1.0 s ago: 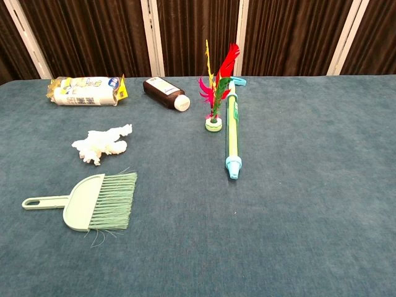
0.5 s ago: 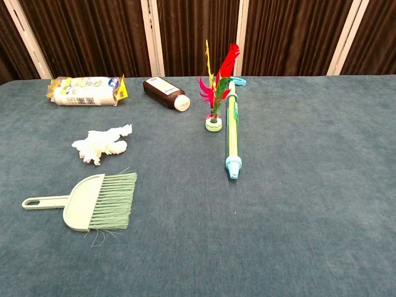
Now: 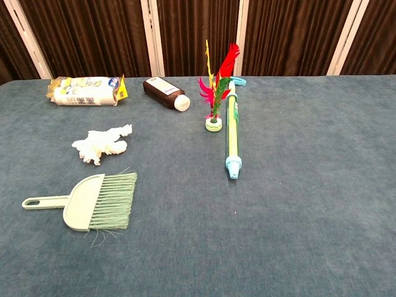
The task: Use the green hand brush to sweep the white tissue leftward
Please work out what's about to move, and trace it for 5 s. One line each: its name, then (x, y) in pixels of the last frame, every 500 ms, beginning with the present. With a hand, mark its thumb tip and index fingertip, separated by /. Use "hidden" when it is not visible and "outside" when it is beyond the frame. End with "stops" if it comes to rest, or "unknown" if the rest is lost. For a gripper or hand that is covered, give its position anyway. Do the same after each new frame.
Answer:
green hand brush: (92, 202) (92, 202) (92, 199) (98, 176) (124, 133) (92, 135) (2, 93) (126, 119) (95, 134) (29, 91) (22, 138)
large crumpled white tissue: (92, 148) (92, 148) (92, 148) (92, 148) (91, 148) (81, 146) (32, 134) stops
twisted white tissue: (110, 134) (110, 134) (110, 134) (110, 134) (110, 134) (110, 134) (110, 135) (110, 135) (106, 134) (78, 120) (67, 114)
small white tissue wad: (116, 147) (116, 147) (116, 147) (116, 147) (116, 147) (114, 148) (103, 152) (103, 152) (100, 151) (49, 151) (28, 150)
robot hand with orange fingertips: outside (29, 208)/(42, 189) (48, 203)/(56, 188) (53, 165)/(60, 154) (85, 118)/(90, 110) (73, 134)/(77, 127) outside (88, 106)/(92, 98) (59, 123)/(62, 116) outside outside

